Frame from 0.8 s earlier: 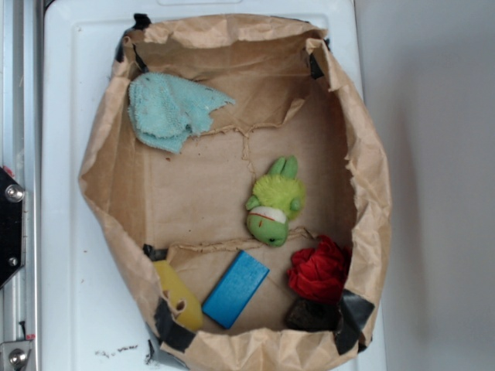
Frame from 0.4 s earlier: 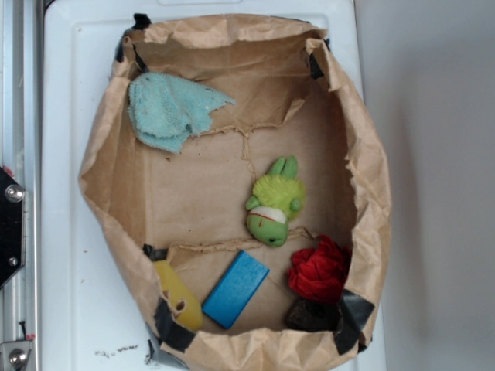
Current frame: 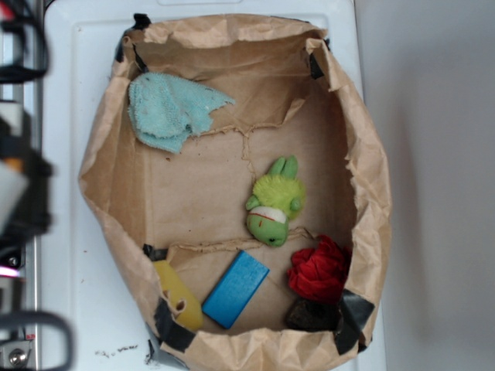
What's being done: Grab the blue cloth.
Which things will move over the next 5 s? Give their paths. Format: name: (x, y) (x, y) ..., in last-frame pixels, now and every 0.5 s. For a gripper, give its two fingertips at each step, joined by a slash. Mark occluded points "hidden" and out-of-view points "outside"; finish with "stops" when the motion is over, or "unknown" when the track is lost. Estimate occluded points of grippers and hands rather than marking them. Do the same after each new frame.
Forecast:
robot's right gripper: (52, 165)/(33, 287) (177, 140)/(161, 240) (231, 117)/(222, 203) (235, 113)/(228, 198) (240, 113)/(233, 195) (231, 109)/(222, 184) (231, 105)/(219, 176) (228, 92)/(219, 158) (211, 92)/(201, 155) (203, 93)/(192, 156) (190, 96)/(172, 165)

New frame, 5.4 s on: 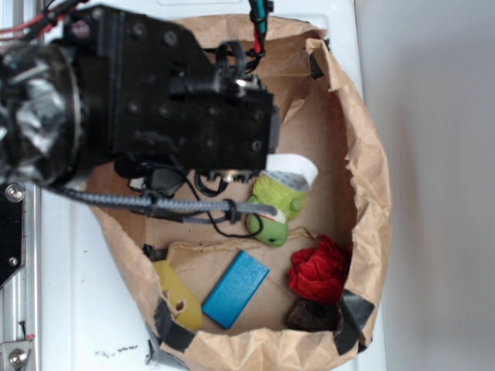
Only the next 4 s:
light blue cloth: hidden hidden hidden (175, 115) (172, 120) (172, 129) (188, 139) (226, 151) (239, 160)
robot's right gripper: (186, 81)/(167, 152) (196, 85)/(178, 152) (173, 92)/(154, 154) (127, 102)/(114, 149) (128, 117)/(122, 138) (165, 123)/(161, 142) (223, 135)/(220, 157) (274, 149)/(272, 174) (270, 161)/(268, 188)

